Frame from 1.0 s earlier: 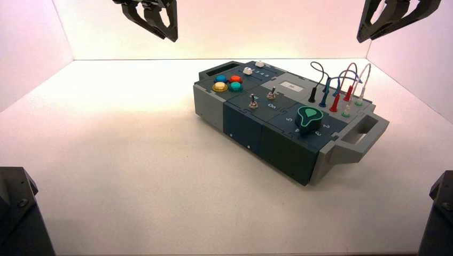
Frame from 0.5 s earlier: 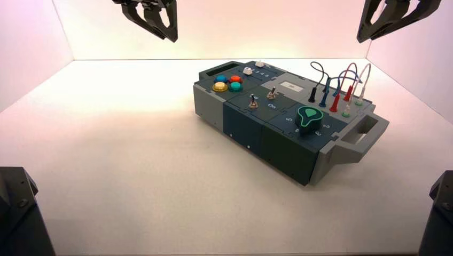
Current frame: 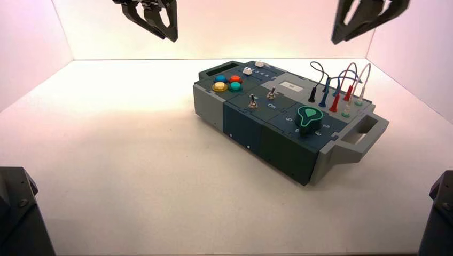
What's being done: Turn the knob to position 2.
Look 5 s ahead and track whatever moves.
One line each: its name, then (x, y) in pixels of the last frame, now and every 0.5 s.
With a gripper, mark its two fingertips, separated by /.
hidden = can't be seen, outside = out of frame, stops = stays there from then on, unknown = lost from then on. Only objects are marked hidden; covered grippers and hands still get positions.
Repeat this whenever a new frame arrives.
left gripper: (163, 39)/(174, 42) (154, 11)/(165, 14) outside outside outside outside outside outside outside outside outside
right gripper: (334, 44)/(347, 41) (296, 69)/(306, 64) (290, 118)/(296, 116) (293, 130)/(298, 129) (299, 136)/(304, 134) (306, 134)/(310, 132) (309, 122)/(313, 121) (312, 110)/(316, 109) (315, 98)/(319, 98) (322, 98)/(326, 97) (328, 100)/(331, 99)

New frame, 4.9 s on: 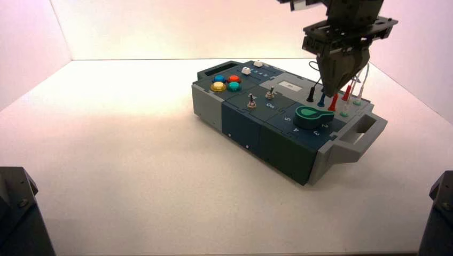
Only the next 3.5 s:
right gripper: (328, 97)/(331, 96) (328, 110)/(331, 110) (328, 113)/(331, 112) (330, 115)/(334, 115) (328, 111)/(331, 110) (323, 98)/(326, 98) outside outside

